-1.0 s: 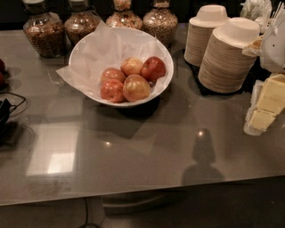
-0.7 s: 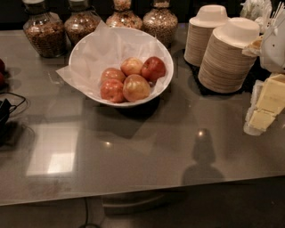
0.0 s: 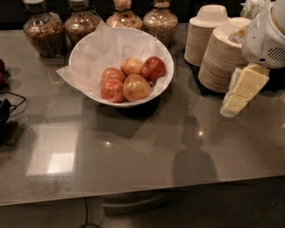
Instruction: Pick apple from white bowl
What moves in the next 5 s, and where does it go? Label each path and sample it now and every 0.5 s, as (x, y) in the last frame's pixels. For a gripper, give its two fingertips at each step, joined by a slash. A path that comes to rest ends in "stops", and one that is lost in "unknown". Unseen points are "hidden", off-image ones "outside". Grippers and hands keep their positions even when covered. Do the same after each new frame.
robot gripper with yellow fingers: (227, 114)/(231, 39) (210, 106)/(214, 33) (194, 104)/(201, 37) (172, 98)/(183, 37) (157, 90)/(167, 37) (147, 84)/(156, 41) (141, 86)/(150, 47) (136, 88)/(144, 52) (132, 92)/(138, 59) (132, 94)/(138, 64) (132, 95)/(138, 67)

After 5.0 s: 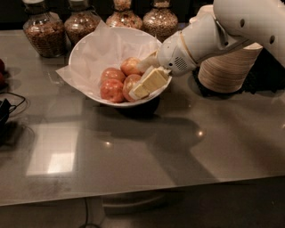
red-yellow apple: (136, 88) (136, 88) (136, 88) (136, 88) (136, 88) (135, 87) (135, 88) (135, 87) (134, 82) (134, 65) (132, 51)
robot gripper with yellow fingers: (132, 95)/(138, 67) (133, 96)/(138, 70) (131, 99)/(137, 73) (130, 100)/(135, 74) (129, 99)/(134, 75) (128, 98)/(133, 77) (128, 98)/(133, 77) (128, 97)/(132, 76) (127, 92)/(131, 70) (128, 77)/(131, 51) (128, 64)/(130, 34)

